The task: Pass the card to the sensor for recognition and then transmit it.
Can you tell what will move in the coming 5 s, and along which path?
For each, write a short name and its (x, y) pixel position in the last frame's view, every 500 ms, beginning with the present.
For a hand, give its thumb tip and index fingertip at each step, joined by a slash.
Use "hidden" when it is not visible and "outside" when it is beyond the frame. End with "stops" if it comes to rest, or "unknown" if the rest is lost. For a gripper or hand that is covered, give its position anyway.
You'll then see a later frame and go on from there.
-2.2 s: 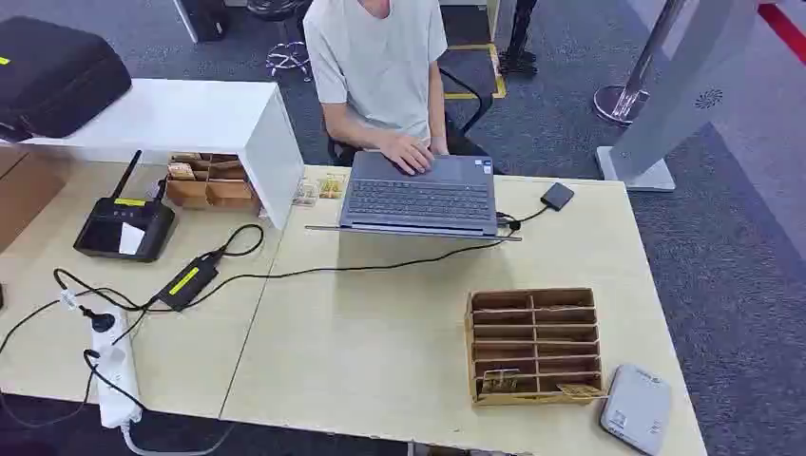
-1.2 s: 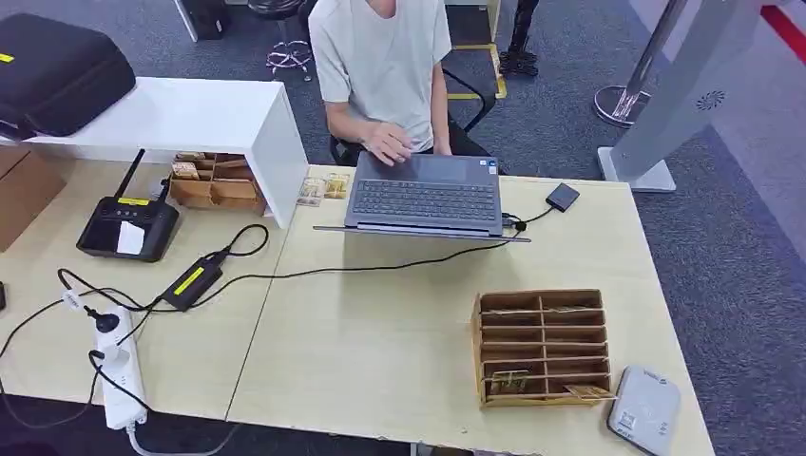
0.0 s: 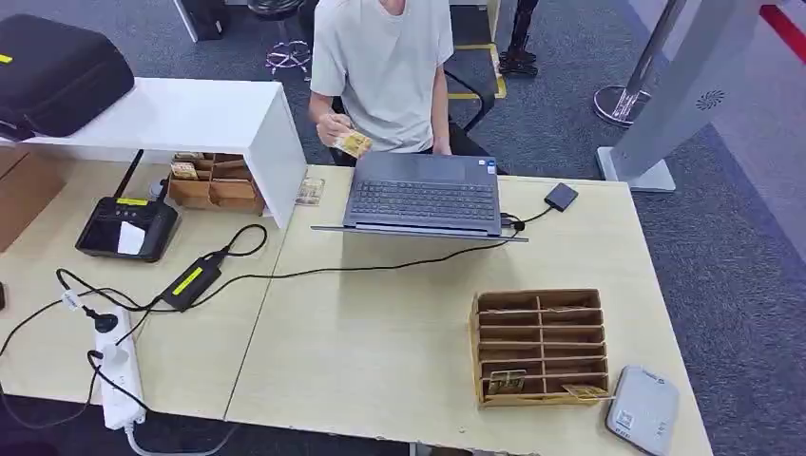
yellow printed card: (353, 144) (496, 190) (597, 232) (625, 274) (624, 293) (620, 306) (616, 319) (617, 325) (615, 330) (665, 389) (697, 451)
human hand on the left: (349, 123)/(349, 134) (489, 167)/(493, 175) (570, 210)/(594, 218) (596, 244)/(623, 254) (594, 265)/(616, 276) (587, 284)/(603, 296) (579, 302)/(591, 315) (542, 168)/(557, 174) (453, 120)/(451, 131) (428, 136)/(427, 151) (427, 135)/(424, 151)
human hand on the right: (436, 155)/(445, 161) outside outside outside outside outside outside outside (440, 150)/(450, 156) (445, 134)/(453, 141) (431, 135)/(439, 146)
five-fingered robot hand: outside outside (753, 380)/(804, 325) (665, 369)/(724, 280) (635, 355)/(675, 281) (623, 340)/(638, 296) (612, 325)/(602, 311) (608, 324)/(600, 311) (606, 329)/(596, 316) (655, 391)/(646, 375) (689, 454)/(681, 442)

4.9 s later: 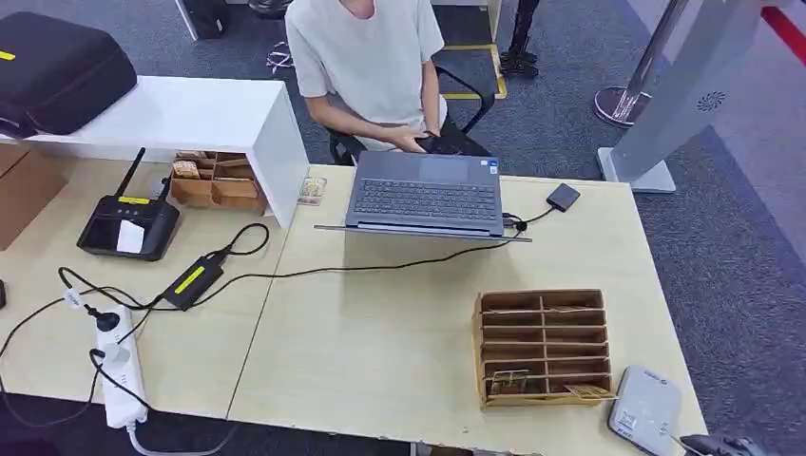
yellow printed card: (698, 451) (694, 451) (719, 443) (728, 438) (723, 435) (698, 432) (665, 427) (633, 407) hidden hidden hidden
light gray card reader: (644, 409) (644, 409) (644, 409) (644, 409) (644, 409) (644, 409) (644, 409) (644, 409) (646, 411) (685, 402) (695, 407)
five-fingered robot hand: (690, 453)/(681, 440) (686, 454)/(678, 451) (715, 453)/(713, 437) (727, 450)/(722, 432) (718, 441)/(717, 423) (687, 435)/(688, 417) (653, 432)/(650, 414) (617, 422)/(617, 404) (630, 422)/(631, 404) (671, 431)/(675, 413) (678, 430)/(678, 411)

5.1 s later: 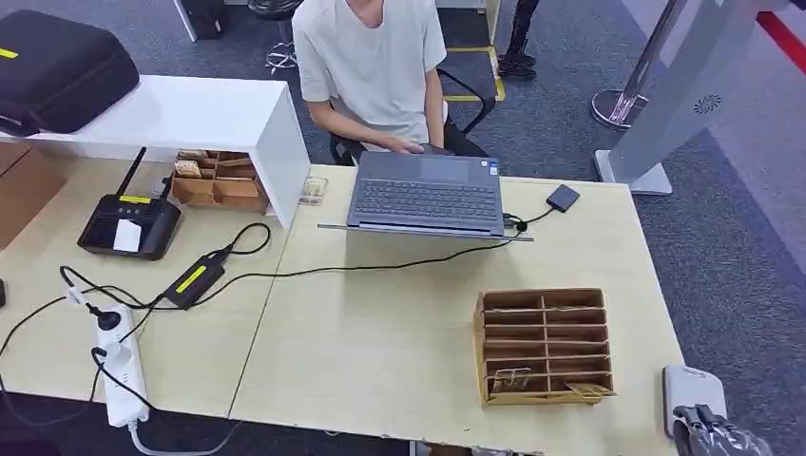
yellow printed card: hidden hidden (769, 357) (675, 203) (576, 138) (515, 146) (424, 165) (341, 180) (318, 185) stops
human hand on the left: (422, 149)/(413, 155) (421, 149)/(413, 155) (419, 148)/(412, 155) (410, 148)/(406, 154) (405, 147)/(402, 153) (404, 145)/(400, 152) (402, 145)/(398, 152) (403, 145)/(399, 152) stops
human hand on the right: (433, 145)/(440, 154) (433, 145)/(440, 154) (440, 142)/(447, 149) (472, 125)/(485, 127) (507, 136)/(523, 121) (502, 159)/(520, 136) (420, 151)/(430, 156) (346, 149)/(348, 172) (324, 167)/(323, 187) (319, 176)/(315, 192) (351, 145)/(345, 156)
five-fingered robot hand: (679, 430)/(679, 411) (735, 414)/(737, 395) (762, 370)/(764, 351) (669, 214)/(664, 196) (574, 147)/(566, 131) (518, 155)/(510, 141) (494, 153)/(490, 131) (527, 172)/(513, 126) (581, 235)/(586, 177) (591, 304)/(665, 234) (590, 350)/(689, 266)

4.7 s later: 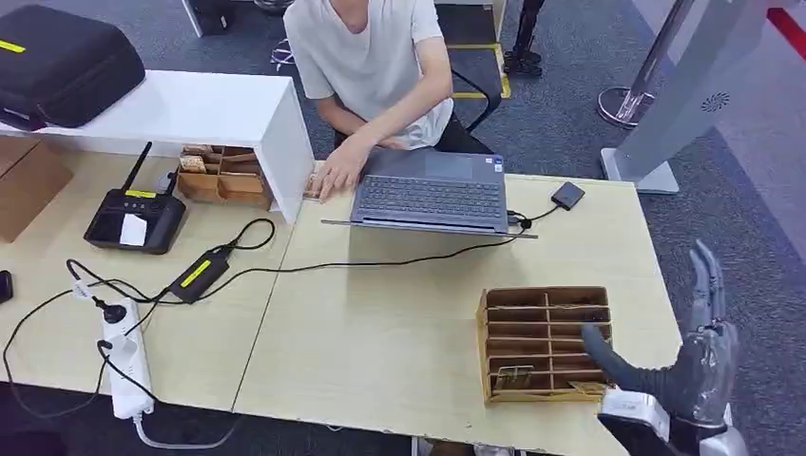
human hand on the right: (316, 176)/(311, 191) (374, 123)/(368, 132) (394, 52)/(388, 50) (405, 10)/(400, 2) stops
five-fingered robot hand: (587, 329)/(694, 252) (592, 364)/(686, 276) (599, 414)/(658, 339) (609, 449)/(643, 381) (613, 454)/(640, 390) (604, 452)/(623, 389) (596, 446)/(601, 379) (589, 441)/(581, 369) (598, 427)/(589, 357) (608, 410)/(601, 342) (615, 397)/(609, 330)

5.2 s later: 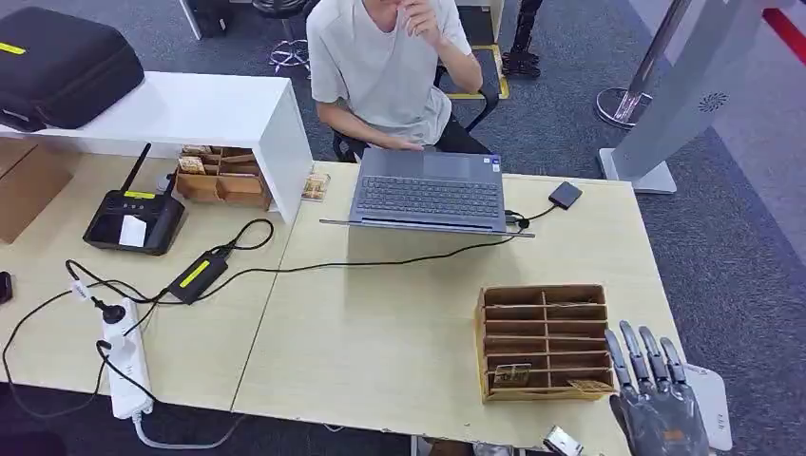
yellow printed card: (589, 391) (589, 391) (589, 391) (589, 391) (591, 388) (604, 362) (650, 261) (650, 193) (600, 158) (539, 147) (455, 155)
human hand on the right: (404, 13)/(398, 4) (403, 13)/(397, 4) (403, 13)/(397, 4) (403, 13)/(397, 4) (403, 13)/(398, 4) (403, 13)/(397, 4) (403, 13)/(397, 4) (418, 33)/(421, 24) (466, 102)/(481, 90) (516, 166)/(535, 155) (446, 148)/(458, 153)
five-fingered robot hand: (615, 398)/(608, 331) (606, 409)/(601, 340) (602, 409)/(598, 360) (601, 403)/(598, 384) (599, 399)/(596, 383) (610, 373)/(607, 357) (659, 273)/(658, 255) (661, 203)/(661, 185) (610, 166)/(606, 144) (549, 152)/(543, 126) (540, 152)/(532, 116)

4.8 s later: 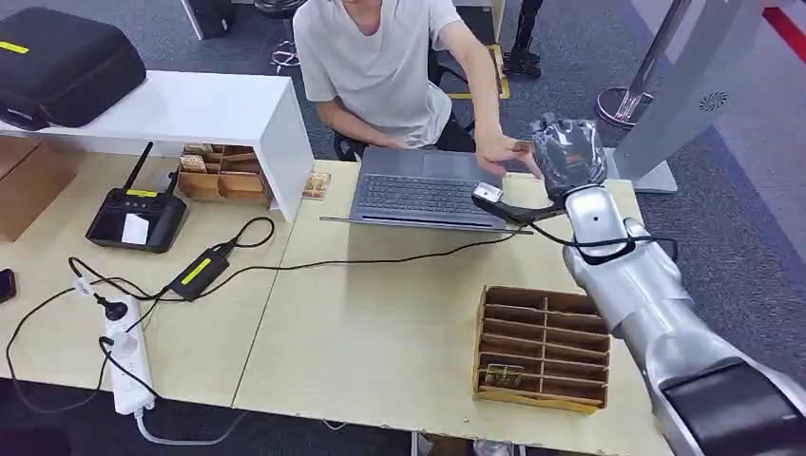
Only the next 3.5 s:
yellow printed card: (529, 149) (345, 165) (336, 171) (327, 178) (319, 184) stops
human hand on the right: (516, 155)/(533, 150) (341, 137)/(345, 159) (335, 146)/(337, 166) (329, 155)/(329, 173) (322, 164)/(321, 180) (335, 130)/(331, 141) (447, 137)/(453, 150) (432, 144)/(438, 151)
five-fingered robot hand: (540, 154)/(536, 123) (540, 150)/(526, 105) outside outside outside outside outside outside

